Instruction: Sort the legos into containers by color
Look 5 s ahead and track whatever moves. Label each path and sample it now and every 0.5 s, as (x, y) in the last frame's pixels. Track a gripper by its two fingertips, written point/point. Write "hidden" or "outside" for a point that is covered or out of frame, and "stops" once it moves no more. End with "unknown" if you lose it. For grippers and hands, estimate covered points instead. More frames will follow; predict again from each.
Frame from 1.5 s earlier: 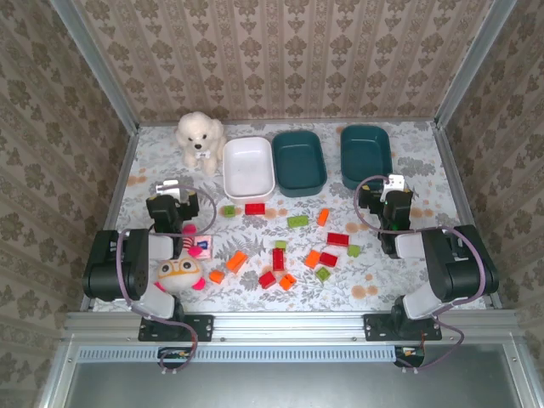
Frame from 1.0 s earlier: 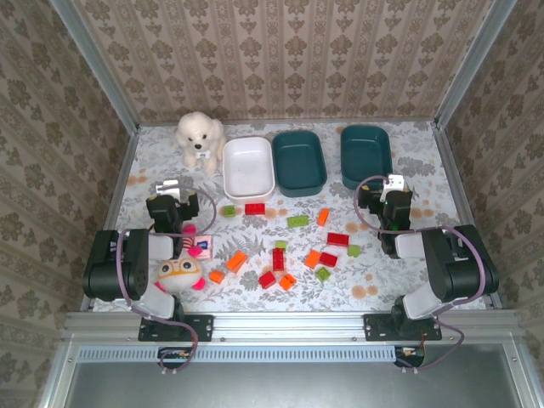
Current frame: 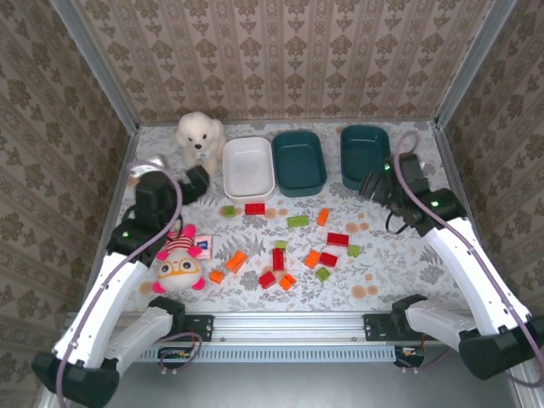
small green lego brick: (354, 250) (353, 249) (352, 248) (354, 240) (361, 179) (360, 167) hidden hidden (360, 167) stops
long orange lego brick: (236, 261) (236, 261) (236, 261) (236, 261) (236, 261) (236, 261) (236, 261) (236, 261) (236, 261) (237, 264) (241, 240)
robot's left gripper: (170, 185)/(199, 170) (237, 229)/(265, 231) (241, 227)/(269, 228) (241, 227)/(269, 228) (240, 196)/(268, 189) (243, 189)/(270, 182) (236, 201)/(263, 193) (225, 247)/(250, 249) (222, 260)/(247, 265) (231, 262)/(244, 265) (239, 241)/(248, 243)
robot's right gripper: (370, 184)/(400, 196) (349, 255)/(373, 260) (345, 253)/(361, 256) (350, 240)/(360, 241) (360, 167)/(369, 170) (356, 167)/(366, 170) (354, 147)/(371, 153) (311, 191)/(330, 193) (306, 232)/(322, 229) (303, 231)/(320, 229) (306, 218)/(323, 216)

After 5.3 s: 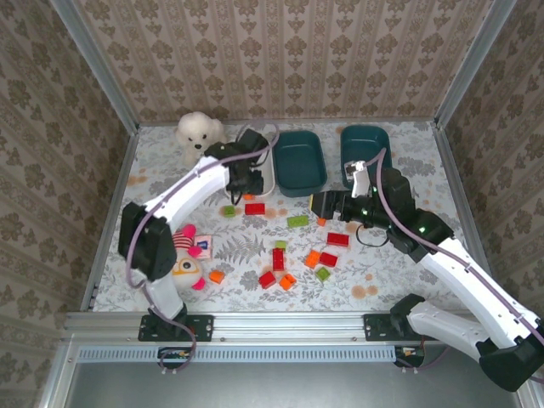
long orange lego brick: (249, 191) (249, 170) stops
long red lego brick: (337, 240) (337, 240) (337, 240) (337, 240) (337, 240) (337, 240) (337, 240) (337, 240) (324, 217) (301, 176) (298, 169)
robot's left gripper: (244, 190)/(254, 190) (244, 169)/(253, 169) (241, 174)/(257, 172) (235, 145)/(255, 140) (203, 197)/(226, 188) (195, 236)/(216, 226) (199, 238)/(220, 228) (203, 236)/(223, 225) (204, 236)/(225, 226) (210, 214)/(229, 202) (205, 188)/(224, 175)
robot's right gripper: (311, 199)/(331, 198) (317, 179)/(338, 181) (322, 185)/(344, 188) (327, 195)/(350, 198) (306, 203)/(330, 204) (317, 225)/(341, 229) (326, 237)/(356, 244) (325, 240)/(351, 244) (325, 236)/(343, 238) (289, 169)/(307, 170) (292, 166)/(308, 168)

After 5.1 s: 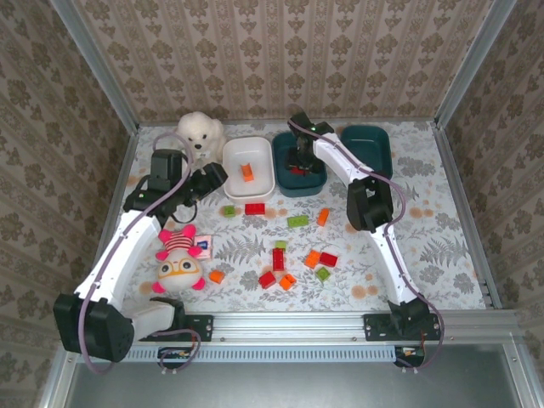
small orange lego brick: (217, 276) (217, 276) (217, 276) (217, 276) (217, 276) (218, 277) (221, 278) (228, 270) (236, 240) (245, 198) (249, 187)
robot's left gripper: (204, 188)/(223, 175) (199, 196)/(218, 182) (198, 220)/(217, 209) (213, 259)/(232, 256) (206, 272)/(228, 271) (209, 271)/(230, 271) (215, 276)/(232, 275) (220, 279)/(231, 279) (235, 211)/(244, 209) (245, 177)/(253, 176) (242, 189)/(252, 188)
robot's right gripper: (292, 168)/(308, 170) (289, 143)/(312, 146) (291, 170)/(315, 166) (291, 219)/(312, 211) (296, 244)/(314, 234) (296, 244)/(315, 234) (296, 244)/(315, 234) (294, 245)/(313, 235) (309, 226)/(332, 220) (319, 206)/(343, 205) (322, 200)/(347, 201)

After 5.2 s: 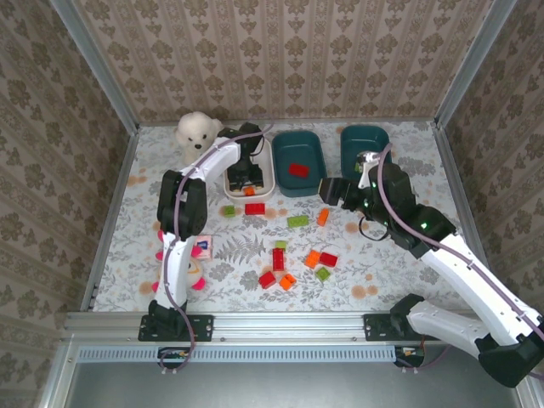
small green lego brick: (229, 211) (229, 211) hidden hidden hidden hidden hidden (360, 176) (355, 177) stops
robot's left gripper: (240, 190)/(255, 189) (216, 172)/(235, 166) (173, 235)/(193, 220) (169, 248)/(191, 234) (169, 248)/(191, 235) (169, 248)/(190, 235) (196, 230)/(216, 219) (247, 190)/(269, 184) (251, 190)/(273, 184) (256, 201)/(279, 198) (288, 231)/(310, 241)
robot's right gripper: (324, 183)/(349, 185) (282, 195)/(307, 192) (216, 216)/(240, 208) (218, 219)/(239, 213) (224, 212)/(241, 209) (227, 212)/(235, 210) (272, 169)/(282, 170) (354, 171)/(363, 174) (351, 174)/(359, 177) (349, 166)/(365, 172) (348, 176)/(369, 182)

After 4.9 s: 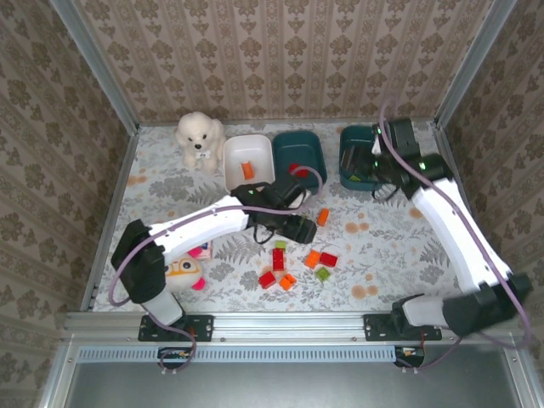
robot's left gripper: (287, 225)/(308, 234) (244, 229)/(274, 233) (246, 222)/(271, 212) (252, 215)/(270, 204) (250, 218)/(265, 210) (245, 221)/(260, 213) (246, 222)/(252, 219) (274, 197)/(281, 196) (290, 184)/(296, 182) stops
robot's right gripper: (349, 160)/(369, 166) (351, 214)/(372, 219) (344, 211)/(366, 216) (344, 209)/(367, 213) (345, 208)/(367, 213) (343, 206)/(365, 212) (343, 206)/(365, 211) (344, 199)/(366, 204) (348, 183)/(370, 190) stops

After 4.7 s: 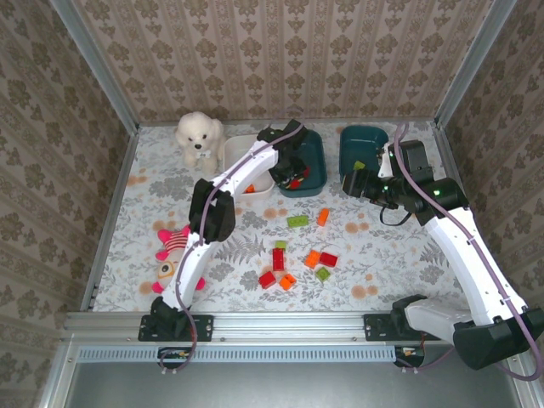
small green lego brick: (280, 245) (280, 245) (280, 245) hidden hidden (294, 231) (364, 168) (367, 175) hidden hidden (367, 174)
robot's left gripper: (290, 184)/(296, 181) (289, 182)/(302, 174) (252, 172)/(270, 161) (199, 241)/(226, 234) (197, 251)/(223, 245) (207, 245)/(232, 239) (250, 209)/(276, 206) (265, 197)/(291, 195) (282, 211)/(308, 217) (309, 235)/(331, 250) (320, 247)/(341, 265)
robot's right gripper: (347, 184)/(368, 191) (347, 185)/(368, 192) (318, 213)/(341, 214) (273, 249)/(297, 250) (273, 244)/(289, 246) (284, 229)/(292, 230) (366, 164)/(373, 167) (365, 174)/(373, 177) (361, 157)/(378, 163) (373, 194)/(395, 203) (377, 203)/(400, 212)

